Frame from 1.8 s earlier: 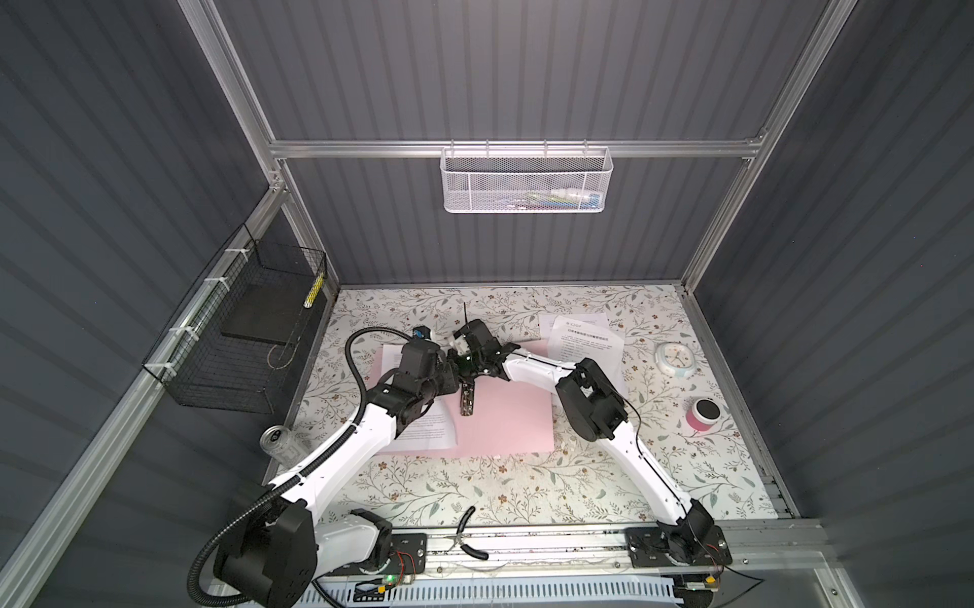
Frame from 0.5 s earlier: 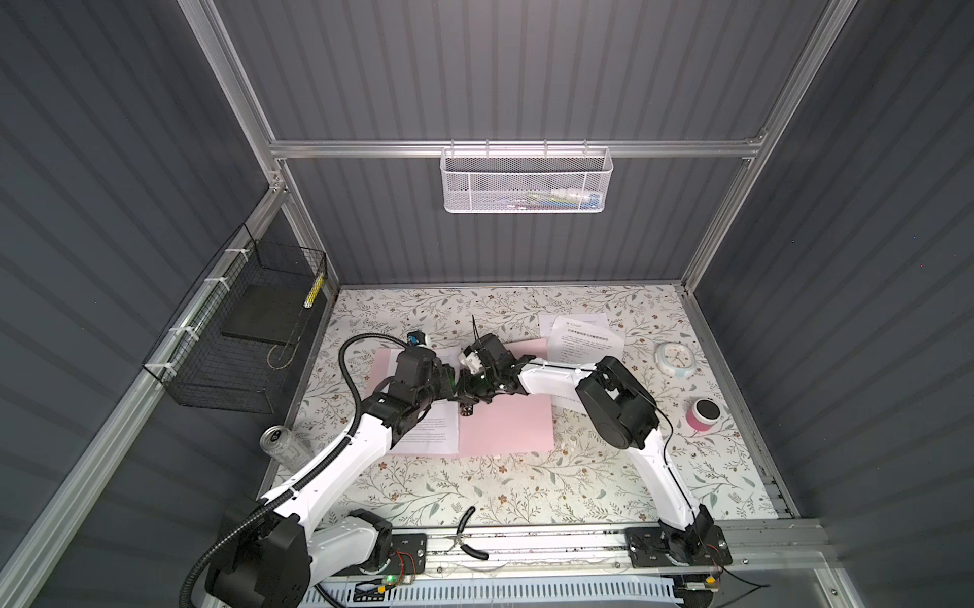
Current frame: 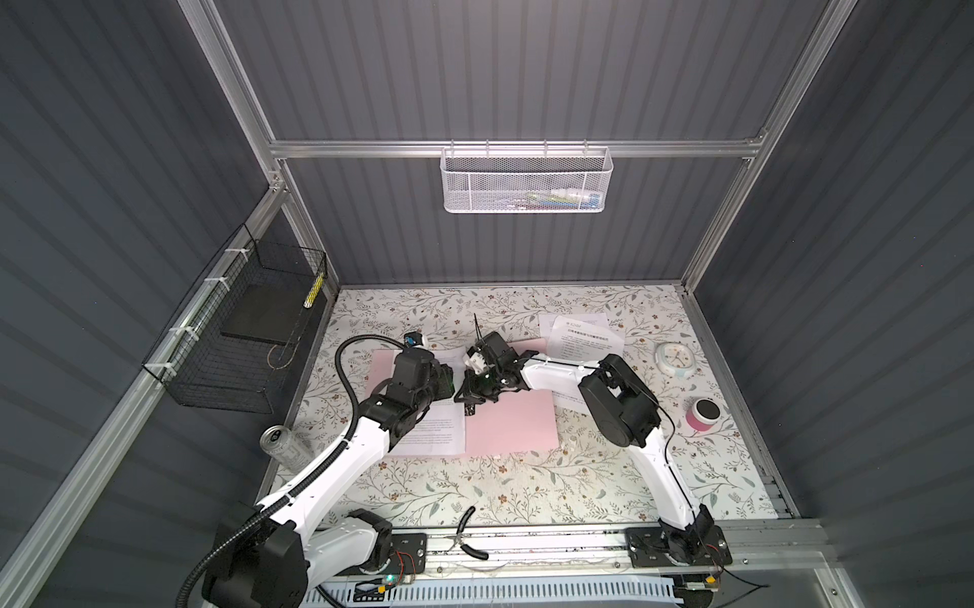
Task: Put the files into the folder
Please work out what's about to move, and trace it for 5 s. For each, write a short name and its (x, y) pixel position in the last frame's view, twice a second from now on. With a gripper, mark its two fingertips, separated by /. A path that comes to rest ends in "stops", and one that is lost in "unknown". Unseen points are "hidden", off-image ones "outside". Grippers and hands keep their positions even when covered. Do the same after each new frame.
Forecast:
pink folder with metal clip: (466, 398) (478, 395) (470, 395) (469, 396) (463, 398) (461, 403) (463, 403) (476, 402) (488, 401) stops
robot's left gripper: (432, 375)/(450, 371) (431, 379)/(450, 374) (430, 381)/(448, 377) (430, 383)/(448, 379) (429, 384)/(448, 379) (429, 384)/(447, 379) (412, 374)/(433, 368) (391, 378)/(412, 369) (371, 402)/(394, 387) (387, 405)/(404, 388) (399, 399)/(413, 384)
robot's right gripper: (455, 400)/(455, 401) (468, 396)/(469, 397) (454, 403)/(454, 404) (450, 403)/(450, 403) (439, 399)/(440, 399) (435, 400)/(438, 403) (445, 397)/(458, 405) (461, 394)/(473, 402) (475, 392)/(486, 399) stops

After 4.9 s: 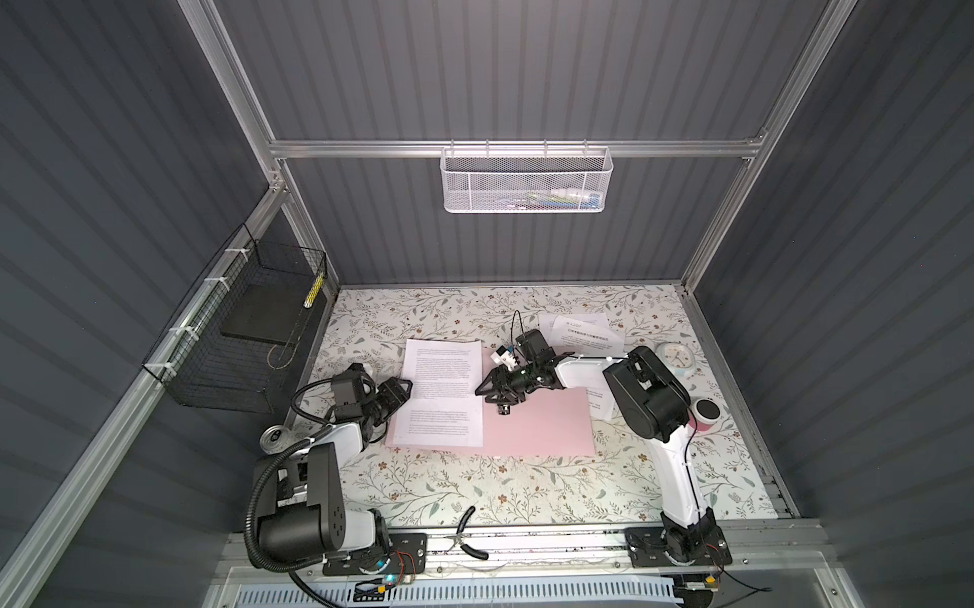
white printed sheet: (441, 392) (443, 392) (445, 389) (448, 380) (450, 378) (447, 382) (448, 384) (453, 382) (459, 381) (451, 384) (453, 386)

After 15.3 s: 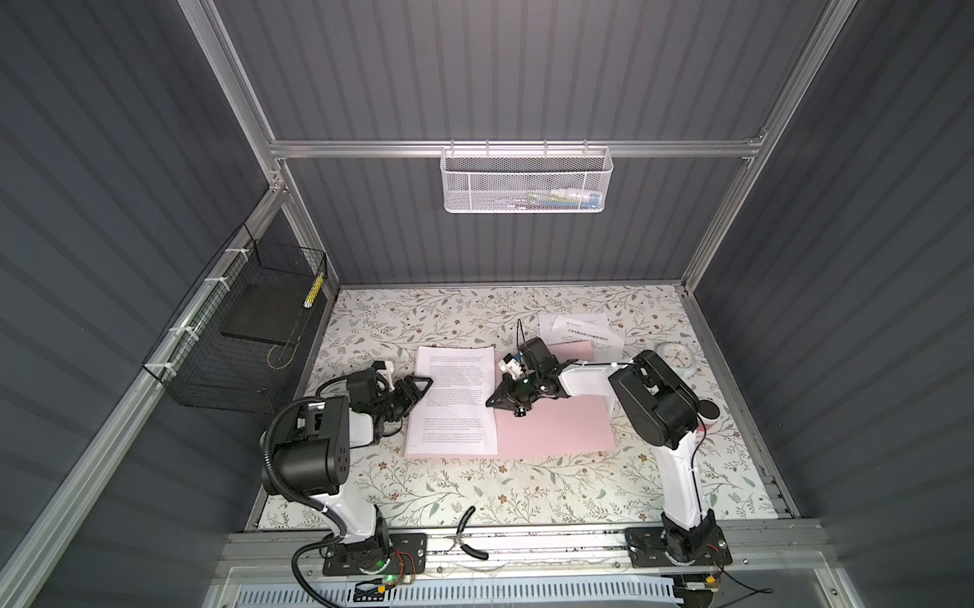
robot's left gripper: (422, 393)/(432, 381) (423, 393)/(432, 382) (421, 386)/(429, 377) (418, 384)/(428, 374) (418, 381)/(424, 375) (420, 381)/(420, 380) (415, 373)/(415, 373) stops
robot's right gripper: (486, 406)/(486, 406) (477, 402)/(487, 408) (488, 381)/(500, 389) (494, 389)/(506, 397) (499, 389)/(511, 397) (501, 389)/(512, 397) (512, 399)/(517, 401) (506, 412)/(510, 413) stops

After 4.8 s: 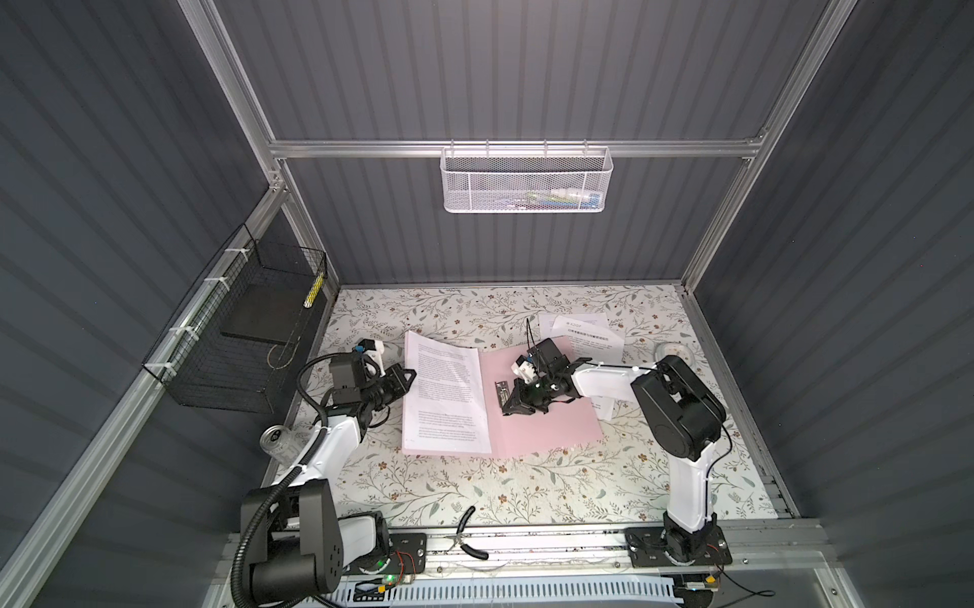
robot's left gripper: (415, 373)/(415, 373) (414, 373)/(415, 373) (414, 373)/(414, 373) (413, 373)/(414, 373) (413, 376)/(414, 376) (417, 381)/(417, 381) (414, 381)/(414, 381) (408, 376)/(408, 376) (384, 374)/(404, 364) (427, 357)/(447, 351) (501, 377)/(520, 377)
robot's right gripper: (504, 410)/(504, 410) (505, 410)/(505, 410) (505, 410)/(505, 410) (506, 411)/(506, 411) (510, 412)/(511, 412) (516, 409)/(516, 410) (513, 397)/(519, 404) (518, 399)/(520, 401) (569, 383)/(580, 392) (617, 376)/(628, 386) (614, 373)/(624, 383)

